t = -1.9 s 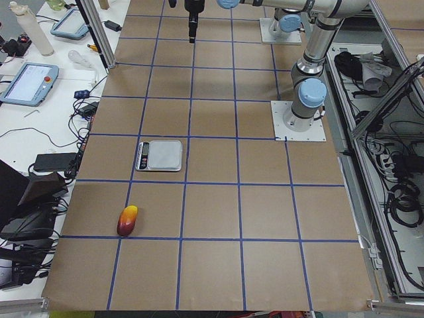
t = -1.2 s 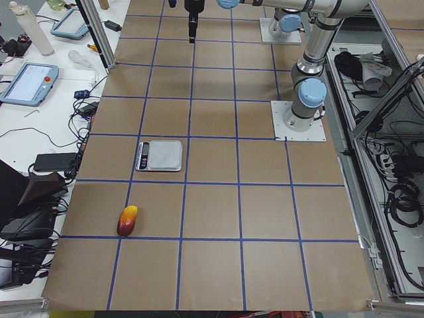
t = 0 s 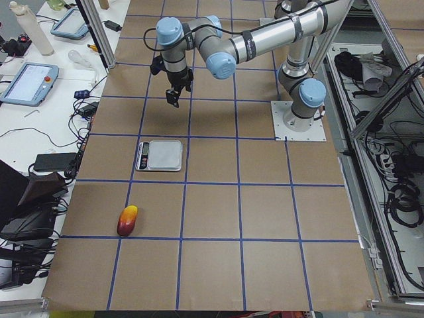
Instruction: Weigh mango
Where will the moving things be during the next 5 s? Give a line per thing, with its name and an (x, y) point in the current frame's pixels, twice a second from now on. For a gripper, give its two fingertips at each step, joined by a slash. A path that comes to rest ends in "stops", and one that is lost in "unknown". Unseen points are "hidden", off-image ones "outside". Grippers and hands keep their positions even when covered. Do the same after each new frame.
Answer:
black robot gripper: (177, 107)/(189, 91) (160, 139)/(178, 124) (145, 167)/(167, 154) (131, 188)/(156, 180) (118, 210)/(145, 206) (115, 216)/(142, 215) (114, 221)/(140, 222) (114, 223)/(139, 226) (117, 223)/(139, 226) (119, 223)/(138, 225) (122, 216)/(139, 218)

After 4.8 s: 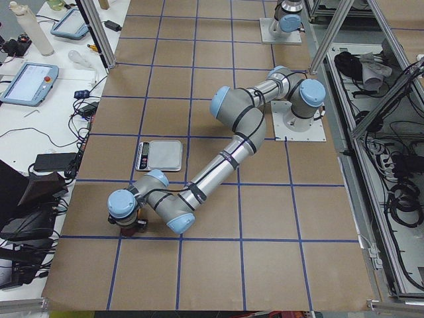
red and yellow mango: (129, 221) (134, 201) (138, 182) (145, 169) (153, 158) (158, 151) stops
black robot gripper: (121, 223)/(138, 225) (125, 203)/(142, 205) (130, 183)/(147, 186) (137, 171)/(154, 173) (145, 161)/(161, 162) (150, 154)/(167, 155) (151, 151)/(172, 151) (165, 134)/(187, 130) (179, 117)/(203, 109) (194, 98)/(211, 84) (200, 77)/(212, 61)

